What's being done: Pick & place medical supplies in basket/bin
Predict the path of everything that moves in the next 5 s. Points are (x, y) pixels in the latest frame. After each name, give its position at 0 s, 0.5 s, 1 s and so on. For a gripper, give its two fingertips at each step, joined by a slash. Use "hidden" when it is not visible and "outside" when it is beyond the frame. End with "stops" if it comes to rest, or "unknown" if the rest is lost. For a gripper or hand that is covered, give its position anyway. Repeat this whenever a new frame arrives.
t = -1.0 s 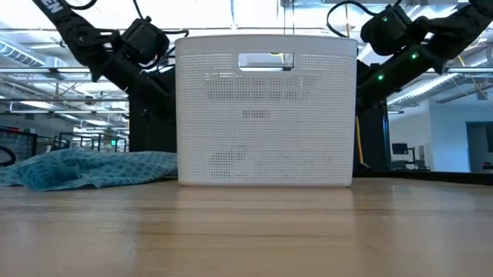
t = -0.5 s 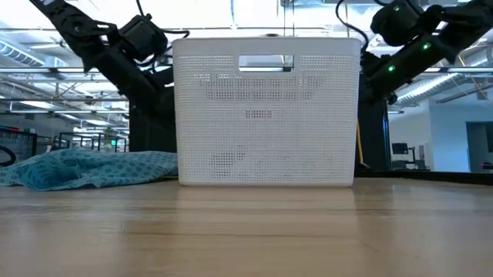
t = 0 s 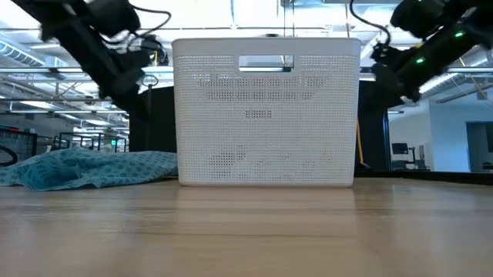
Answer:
robot's left gripper: (153, 122)/(153, 122) (138, 108)/(138, 108) (119, 71)/(119, 71) (137, 68)/(137, 68) (131, 64)/(131, 64) (117, 66)/(117, 66) (119, 78)/(118, 77) stops
robot's right gripper: (360, 121)/(360, 121) (377, 94)/(377, 94) (395, 80)/(395, 80) (390, 83)/(390, 83) (389, 84)/(389, 84) (389, 85)/(389, 85) (391, 72)/(391, 72) stops

